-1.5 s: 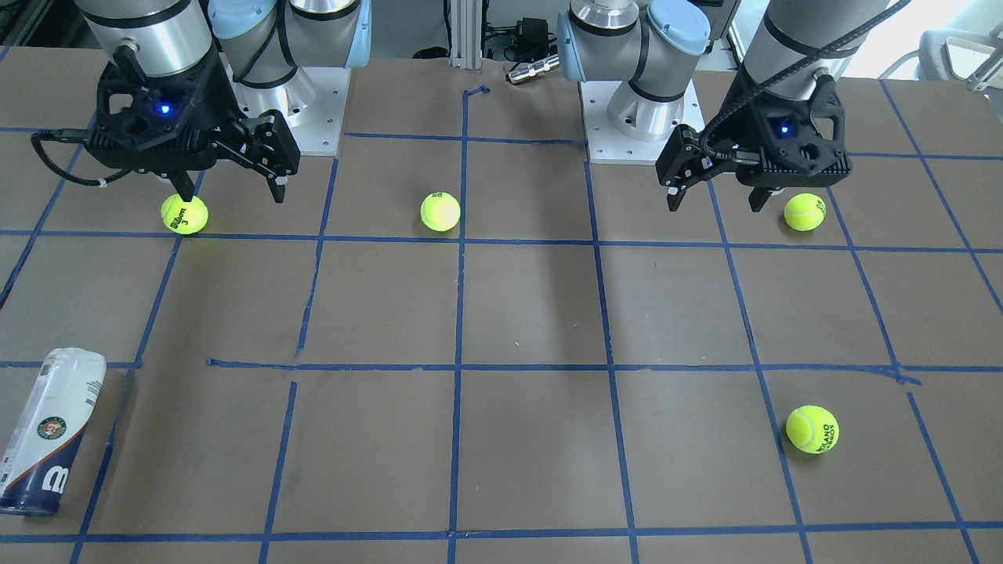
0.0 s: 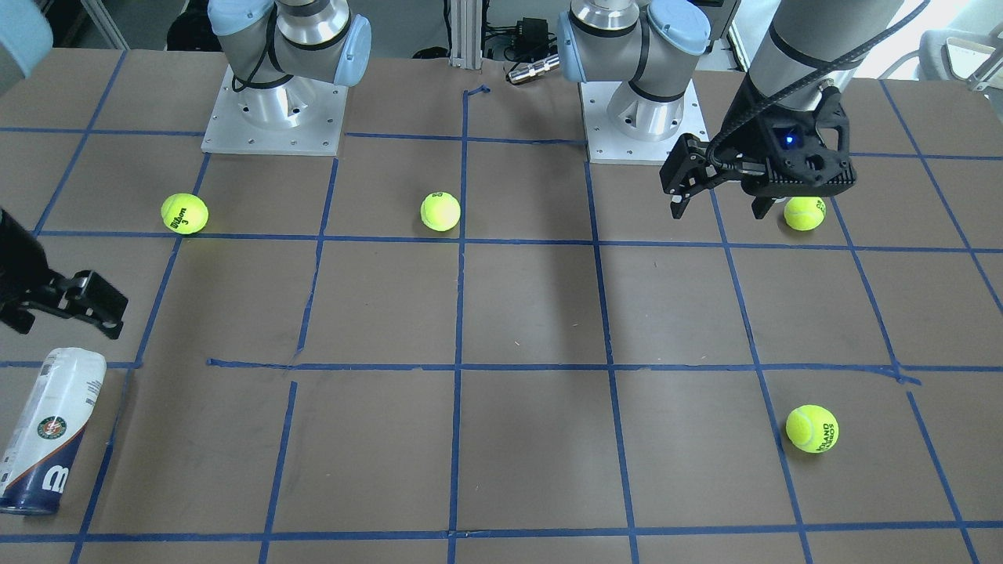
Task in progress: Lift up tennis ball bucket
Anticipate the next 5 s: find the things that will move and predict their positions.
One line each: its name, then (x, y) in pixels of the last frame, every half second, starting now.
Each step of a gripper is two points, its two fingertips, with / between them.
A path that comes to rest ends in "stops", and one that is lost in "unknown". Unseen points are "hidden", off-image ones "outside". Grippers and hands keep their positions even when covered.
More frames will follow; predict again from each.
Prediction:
white and blue tennis ball can: (52, 431) (52, 431) (52, 431) (52, 431) (52, 431) (48, 428) (73, 424) (206, 415) (339, 406) (433, 392) (483, 372)
robot's left gripper: (752, 214)/(677, 214) (751, 216)/(677, 216) (751, 216)/(677, 216) (750, 216)/(677, 217) (750, 217)/(676, 217) (749, 217)/(676, 218) (749, 217)/(676, 218) (750, 217)/(676, 218) (762, 218)/(688, 219) (815, 220)/(742, 224) (820, 219)/(747, 223)
robot's right gripper: (116, 331)/(33, 325) (58, 428)/outside (65, 450)/outside (86, 441)/(21, 442) (92, 437)/(30, 439) (83, 437)/(37, 438) (86, 431)/(36, 437) (205, 422)/(157, 447) (367, 399)/(335, 435) (460, 371)/(449, 412) (516, 344)/(518, 384)

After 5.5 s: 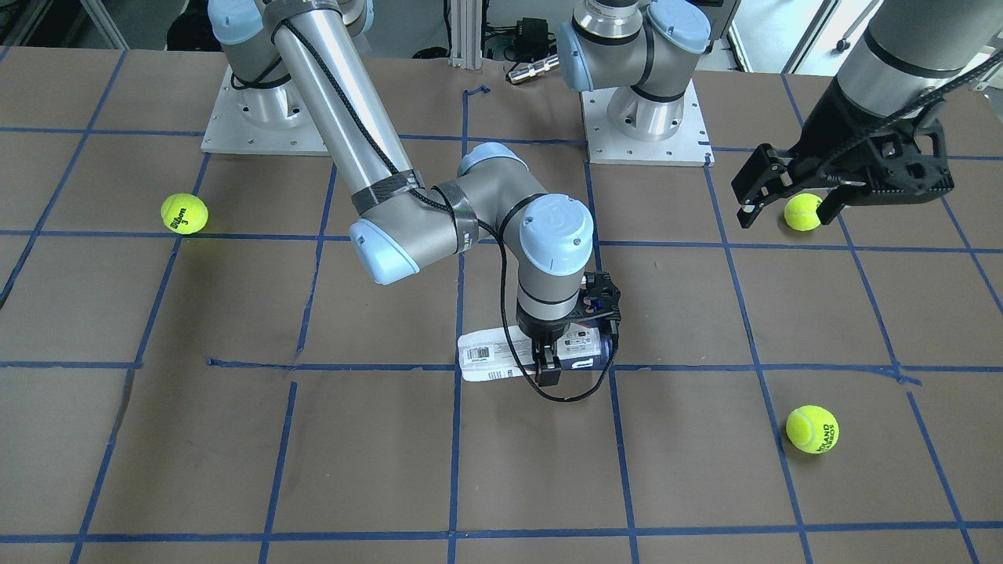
white and blue tennis ball can: (533, 352) (538, 362) (542, 371) stops
robot's left gripper: (817, 219)/(745, 223) (816, 221)/(744, 225) (815, 225)/(743, 229) (796, 232)/(725, 232) (719, 286)/(661, 280) (666, 335)/(617, 327) (644, 363)/(601, 355) (625, 372)/(585, 365) (615, 371)/(578, 365) (612, 370)/(575, 365) (605, 371)/(577, 367)
robot's right gripper: (534, 333)/(541, 373) (525, 333)/(532, 383) (497, 334)/(496, 390) (409, 316)/(381, 378) (313, 264)/(251, 321) (290, 213)/(212, 256) (281, 202)/(193, 231) (265, 207)/(174, 231) stops

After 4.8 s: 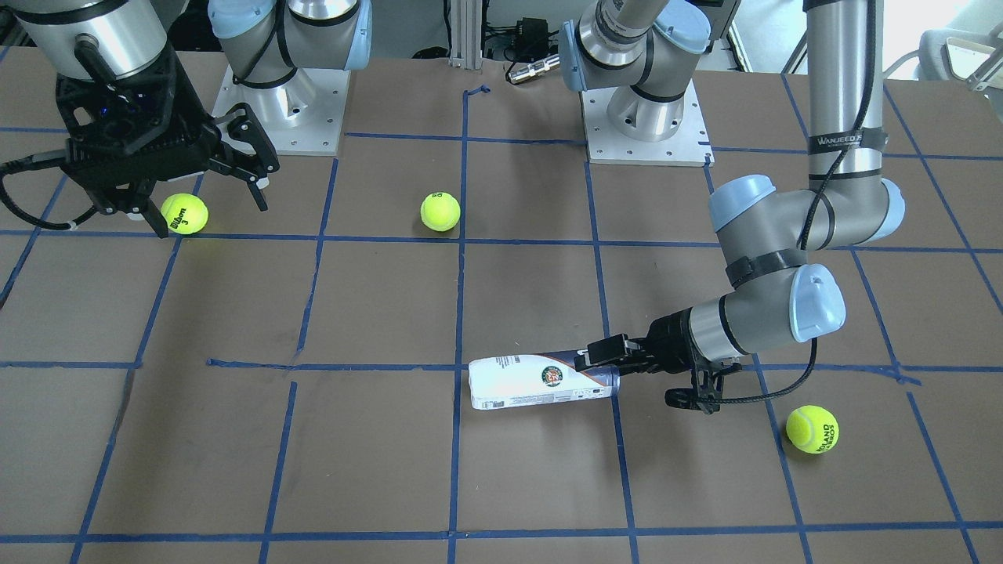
white and blue tennis ball can: (542, 378) (543, 383) (544, 388) (542, 394) (554, 404) (586, 417) (582, 415) (578, 414) stops
robot's left gripper: (611, 370)/(576, 366) (595, 370)/(581, 369) (592, 379)/(591, 379) (570, 394)/(570, 394) (569, 397)/(569, 397) (568, 401)/(568, 401) (559, 408)/(559, 408) (550, 410)/(550, 410) (554, 403)/(517, 402) (585, 357)/(508, 355) (648, 278)/(565, 275)

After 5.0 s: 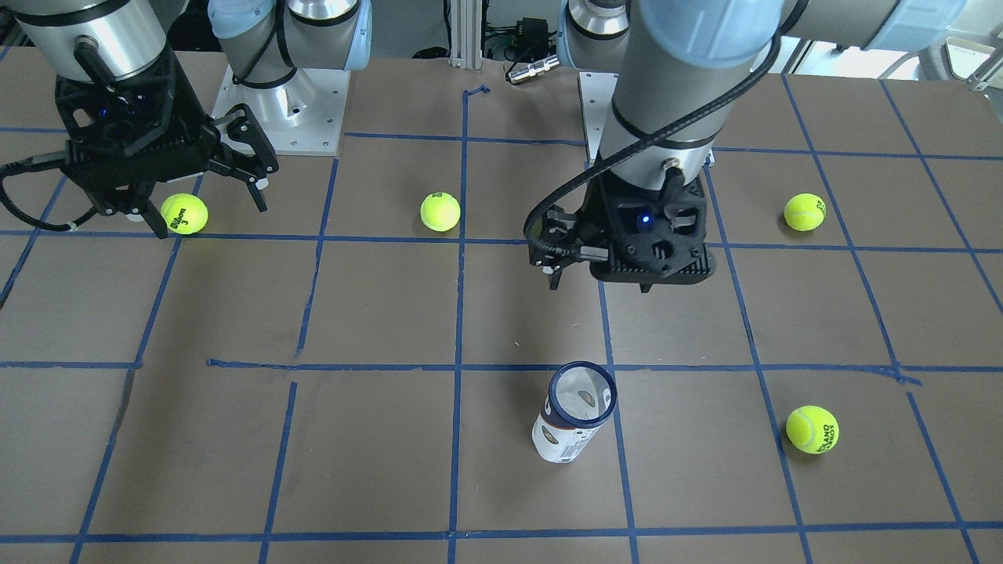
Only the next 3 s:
robot's left gripper: (640, 285)/(557, 283) (730, 215)/(649, 213) (752, 194)/(675, 193) stops

